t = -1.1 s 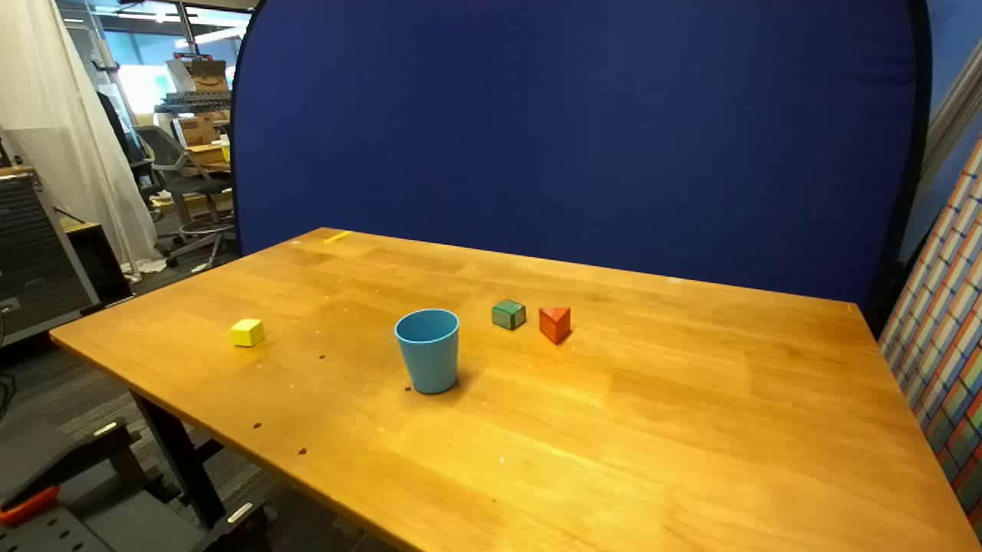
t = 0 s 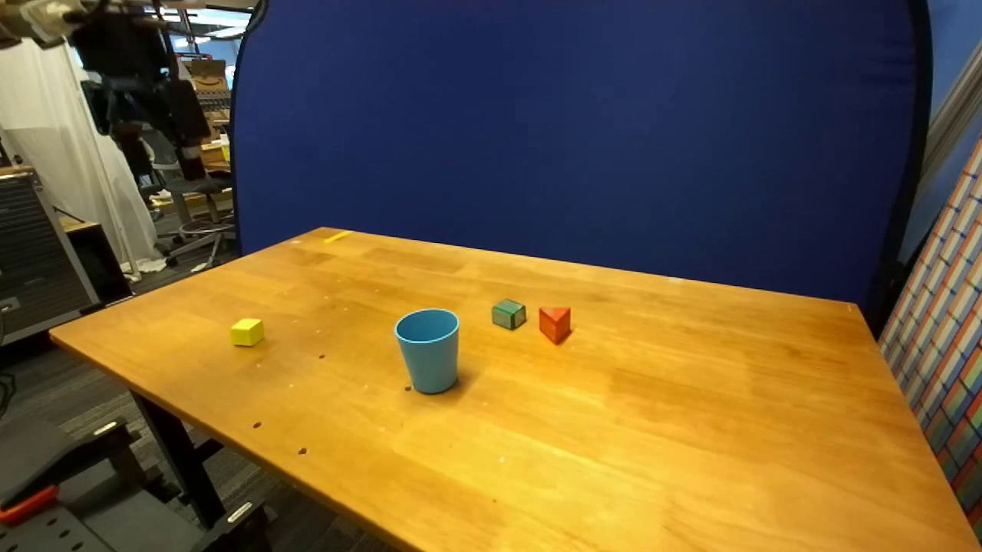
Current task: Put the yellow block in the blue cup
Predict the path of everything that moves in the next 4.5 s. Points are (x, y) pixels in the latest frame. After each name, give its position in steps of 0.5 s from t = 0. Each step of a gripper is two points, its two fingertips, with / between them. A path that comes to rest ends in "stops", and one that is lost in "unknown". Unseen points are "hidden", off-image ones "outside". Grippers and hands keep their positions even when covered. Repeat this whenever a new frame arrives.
yellow block: (247, 333) (247, 333) (247, 333) (251, 331) (271, 324) (335, 292) (407, 257) (437, 264) (420, 319) (417, 330)
gripper: (197, 178)/(147, 174) (221, 274)/(172, 267) (243, 316)/(194, 310) (263, 331)/(218, 328) (278, 334)/(259, 332) (378, 244)/(362, 244) (458, 208)/(443, 208) (454, 284)/(442, 280) (436, 339)/(425, 333) (433, 330)/(416, 323)

